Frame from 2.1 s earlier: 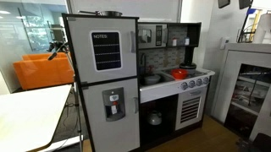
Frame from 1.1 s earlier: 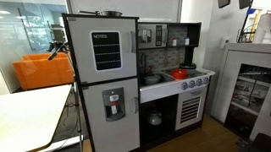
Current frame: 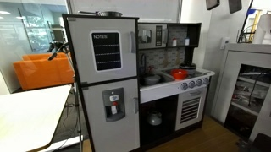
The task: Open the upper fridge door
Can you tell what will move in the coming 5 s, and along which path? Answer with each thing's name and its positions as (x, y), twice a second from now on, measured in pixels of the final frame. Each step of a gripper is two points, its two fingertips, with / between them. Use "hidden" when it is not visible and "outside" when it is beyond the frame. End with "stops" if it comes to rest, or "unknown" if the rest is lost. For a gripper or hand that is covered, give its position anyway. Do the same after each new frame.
gripper: (238, 7)/(216, 5) (204, 21)/(167, 20) (162, 35)/(122, 29) (167, 43)/(137, 44) (163, 36)/(138, 39) (154, 40)/(133, 42) (144, 48)/(124, 49) (137, 43)/(118, 43) (137, 38)/(120, 39) (139, 40)/(122, 43) (138, 40)/(122, 43)

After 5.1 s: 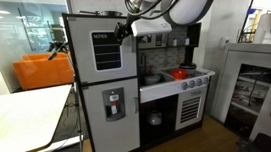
grey fridge door with notes board: (105, 49) (105, 49) (105, 49) (105, 49) (105, 49) (105, 49) (106, 49) (108, 50) (111, 51) (113, 51) (113, 51)
gripper: (138, 40)/(121, 44) (135, 43)/(124, 45) (134, 44)/(131, 45) (134, 45)/(131, 45) (134, 46)/(131, 46) (134, 47)/(131, 47) (135, 47)/(131, 48) (133, 51)/(129, 52) (154, 58)/(142, 59) (175, 53)/(150, 57) (177, 51)/(150, 54)

